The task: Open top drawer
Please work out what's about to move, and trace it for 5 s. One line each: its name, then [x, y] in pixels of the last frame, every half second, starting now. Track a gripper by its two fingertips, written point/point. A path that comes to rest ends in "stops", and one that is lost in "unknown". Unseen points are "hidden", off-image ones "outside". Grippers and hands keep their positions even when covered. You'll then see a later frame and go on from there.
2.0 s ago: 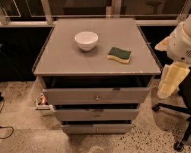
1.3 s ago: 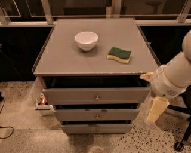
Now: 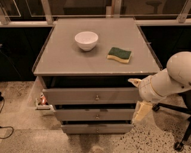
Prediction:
gray top drawer: [96, 84] [96, 84] [96, 84] [96, 84] [96, 84] [96, 84] [96, 84] [96, 84] [96, 84] [96, 86] [96, 88]
robot gripper: [128, 80]/[133, 122] [127, 79]/[131, 118] [126, 80]/[130, 117] [125, 80]/[129, 115] [124, 79]/[128, 113] [122, 78]/[127, 112] [122, 80]/[125, 108] [121, 83]/[123, 102] [120, 86]/[121, 97] [121, 89]/[122, 100] [122, 91]/[123, 102]

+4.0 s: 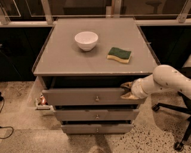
gray top drawer: [96, 84] [96, 86] [96, 88] [96, 89] [96, 89] [96, 90] [96, 91] [96, 92] [96, 92] [96, 92] [96, 94]
robot gripper: [120, 86]/[121, 97] [121, 89]/[122, 100] [122, 91]/[123, 102] [123, 92]/[123, 103] [123, 92]/[124, 104] [124, 93]/[125, 105] [125, 95]/[125, 107] [125, 96]/[125, 108] [125, 96]/[125, 108] [125, 97]/[125, 109] [125, 99]/[125, 111]

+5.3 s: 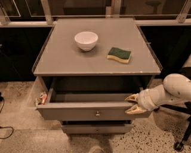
gray top drawer: [96, 94] [96, 96] [96, 96] [96, 96] [96, 98] [96, 100] [96, 102] [96, 104] [96, 104] [96, 105] [96, 107]
robot gripper: [125, 100]/[125, 112] [125, 101]/[126, 114] [125, 102]/[126, 115] [126, 102]/[126, 114] [125, 104]/[127, 120] [126, 107]/[130, 126] [129, 111]/[130, 125] [129, 113]/[131, 126] [130, 113]/[131, 127] [130, 114]/[132, 130] [130, 117]/[135, 137]

